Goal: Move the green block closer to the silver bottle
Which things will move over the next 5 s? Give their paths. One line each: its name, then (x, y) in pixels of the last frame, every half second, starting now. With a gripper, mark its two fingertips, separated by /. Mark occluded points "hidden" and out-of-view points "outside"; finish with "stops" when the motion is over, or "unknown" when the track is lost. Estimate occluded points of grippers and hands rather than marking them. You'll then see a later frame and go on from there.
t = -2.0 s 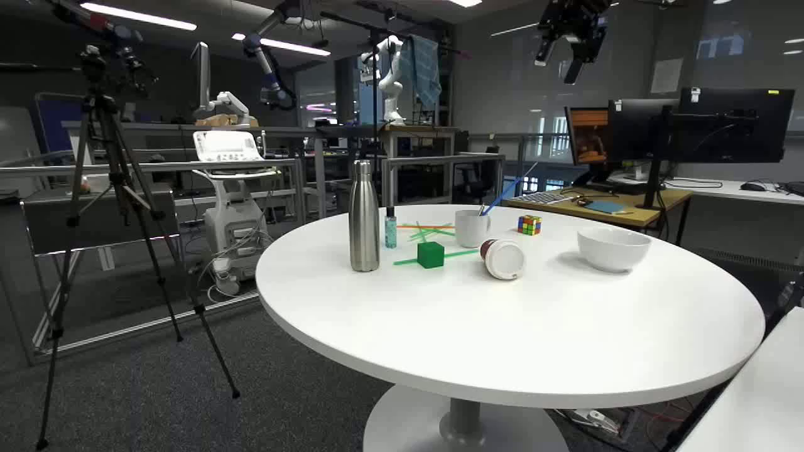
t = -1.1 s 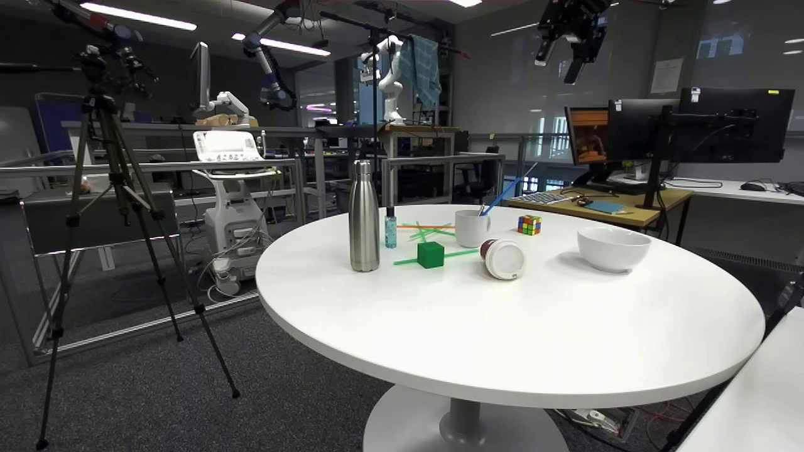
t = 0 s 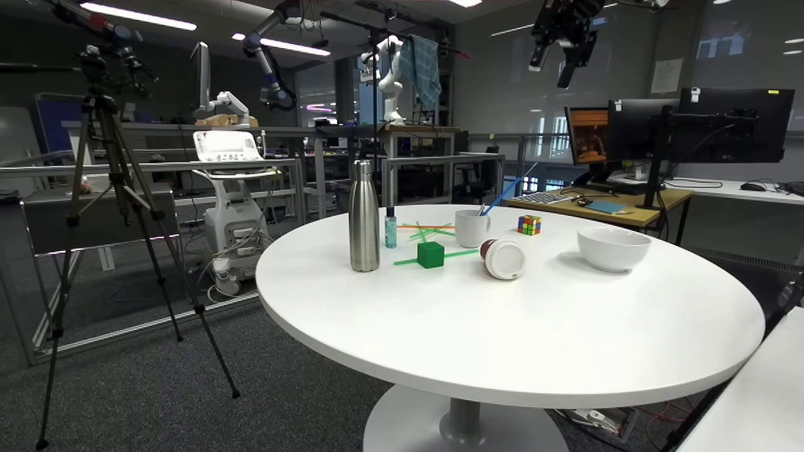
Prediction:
gripper: (561, 89)/(535, 74) (549, 96)/(528, 83) (527, 114)/(509, 102) (505, 135)/(488, 132) (486, 143)/(470, 145) (468, 152)/(451, 154) (456, 163)/(439, 166) (455, 179)/(438, 182) (452, 188)/(434, 192) (455, 199)/(436, 203) (459, 207)/(441, 212)

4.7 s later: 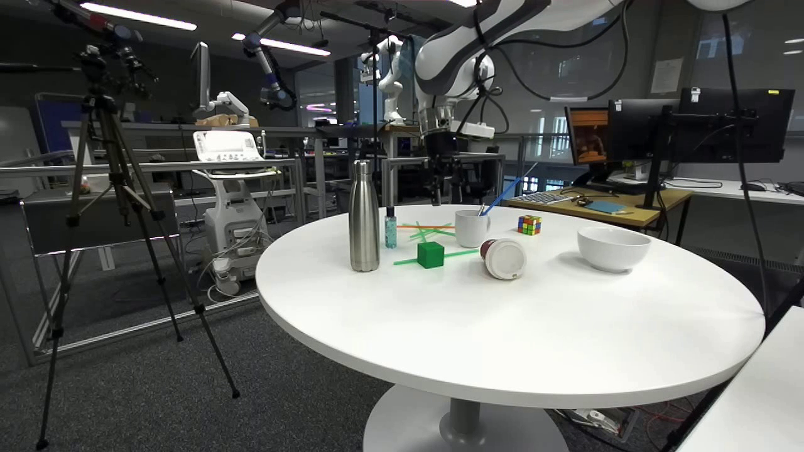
gripper: (456, 203)/(438, 207) (462, 207)/(444, 213) (458, 202)/(440, 208) (445, 194)/(426, 199) (444, 193)/(425, 198) (444, 193)/(425, 198) (444, 193)/(425, 198) (445, 202)/(426, 207) (448, 229)/(430, 235) (449, 237)/(432, 243) (448, 239)/(432, 246)

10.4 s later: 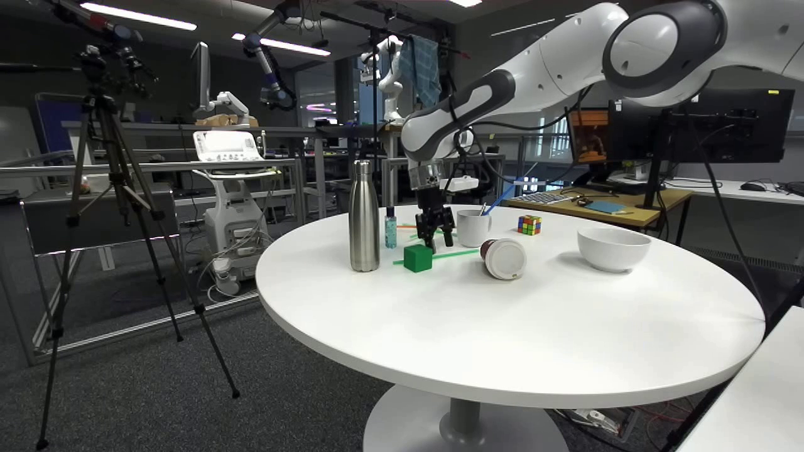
green block: (417, 259) (412, 260) (407, 261) stops
gripper: (449, 247)/(433, 255) (443, 249)/(428, 257) (440, 250)/(425, 259) (438, 249)/(423, 257) (436, 249)/(420, 258) (433, 245)/(418, 254) (423, 230)/(407, 238) (418, 221)/(402, 229) stops

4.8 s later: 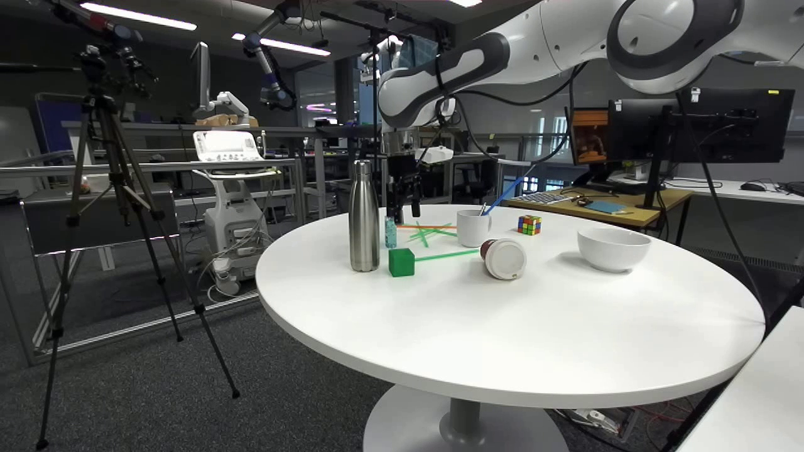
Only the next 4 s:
gripper: (416, 217)/(400, 226) (417, 218)/(401, 226) (421, 206)/(404, 214) (420, 185)/(402, 192) (420, 164)/(400, 170) (426, 153)/(406, 159) stops

